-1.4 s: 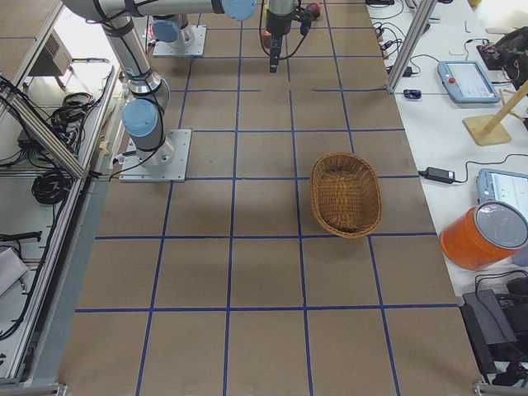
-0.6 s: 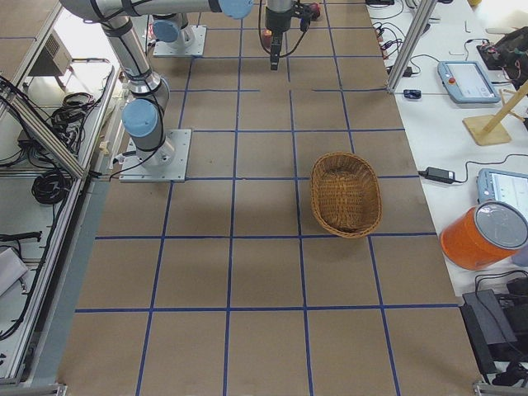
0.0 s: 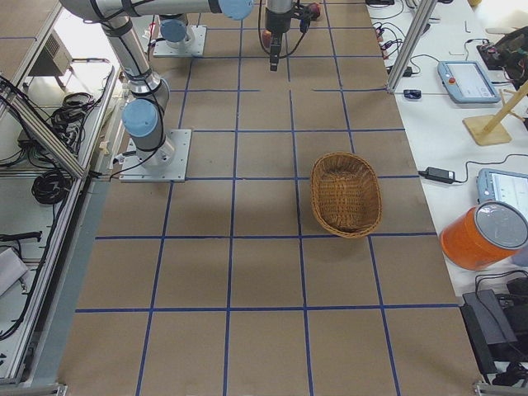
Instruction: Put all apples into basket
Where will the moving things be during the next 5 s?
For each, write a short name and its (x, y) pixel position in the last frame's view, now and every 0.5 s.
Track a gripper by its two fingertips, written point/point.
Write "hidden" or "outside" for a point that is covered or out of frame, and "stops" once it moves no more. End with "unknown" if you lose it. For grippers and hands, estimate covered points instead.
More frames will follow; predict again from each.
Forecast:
red-yellow apple: (269, 38) (269, 38) (269, 38) (275, 48) (283, 61) (286, 70) (286, 78) (286, 85) stops
robot's left gripper: (279, 0)/(278, 9) (274, 24)/(272, 33) (270, 31)/(268, 40) (271, 34)/(272, 42) (282, 54)/(287, 61) (282, 79)/(289, 87) (291, 63)/(299, 71) (289, 14)/(294, 23) outside outside/(272, 5) (272, 10)/(268, 18)
robot's right gripper: (275, 54)/(273, 70) (275, 55)/(273, 71) (275, 55)/(273, 71) (276, 56)/(274, 72) (276, 59)/(274, 75) (277, 68)/(275, 84) (280, 81)/(278, 97) (288, 76)/(285, 92) (286, 71)/(283, 86) (284, 73)/(282, 88) (286, 76)/(284, 91)

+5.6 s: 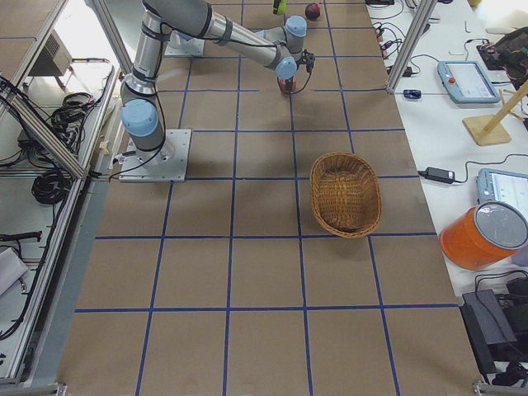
red-yellow apple: (287, 84) (309, 90) (328, 108) (337, 153) (346, 199) (346, 209) (346, 216) stops
green apple: (279, 7) hidden hidden hidden (290, 84) stops
robot's left gripper: (279, 6)/(276, 13) (289, 15)/(291, 23) (292, 59)/(297, 68) (286, 78)/(291, 88) (295, 56)/(302, 66) (314, 5)/(319, 13) outside/(318, 2) (319, 1)/(314, 9) (318, 8)/(312, 16) (316, 7)/(312, 14) outside/(303, 5)
robot's right gripper: (287, 80)/(287, 92) (303, 71)/(301, 85) (331, 103)/(331, 117) (342, 163)/(344, 179) (346, 193)/(347, 210) (345, 205)/(346, 222) (346, 199)/(348, 220) (336, 129)/(342, 147) (308, 75)/(318, 89) (285, 68)/(296, 80) (284, 74)/(295, 85)

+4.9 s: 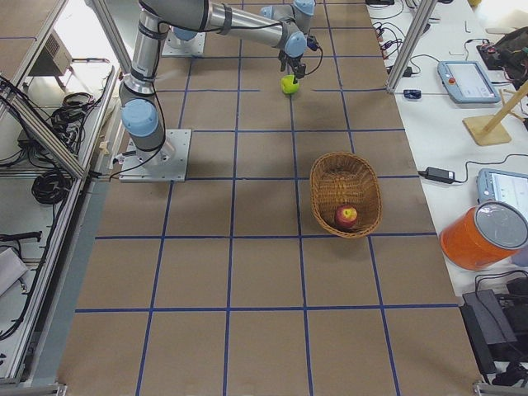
green apple: (290, 84) (290, 85) (291, 86) (307, 104) (330, 130) (344, 157) (344, 182) (343, 192) stops
dark red apple: hidden hidden (287, 10) hidden hidden hidden (287, 87) stops
robot's left gripper: (310, 0)/(307, 7) (295, 2)/(295, 9) (288, 27)/(290, 35) (283, 44)/(286, 53) (277, 61)/(280, 70) (282, 78)/(286, 87) (288, 79)/(292, 89) (289, 54)/(292, 65) (277, 8)/(279, 19) outside outside
robot's right gripper: (283, 72)/(294, 83) (284, 78)/(295, 89) (286, 82)/(296, 93) (298, 88)/(306, 99) (329, 123)/(334, 137) (342, 155)/(345, 172) (343, 177)/(346, 194) (342, 184)/(344, 202) (338, 149)/(340, 169) (318, 88)/(324, 105) (293, 64)/(301, 78)

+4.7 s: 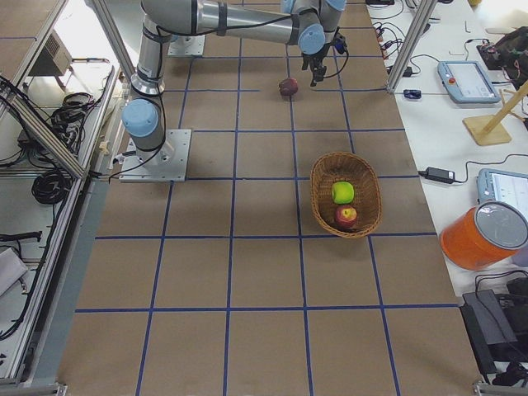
dark red apple: (288, 87) (288, 87) (288, 87) (291, 85) (295, 83) (299, 80) (312, 106) (326, 137) (340, 167) stops
robot's right gripper: (305, 72)/(313, 87) (288, 65)/(296, 79) (286, 72)/(294, 86) (285, 78)/(292, 91) (284, 81)/(292, 95) (294, 77)/(300, 89) (325, 90)/(328, 103) (338, 137)/(341, 153) (339, 161)/(343, 177) (341, 151)/(346, 170) (317, 98)/(323, 116)

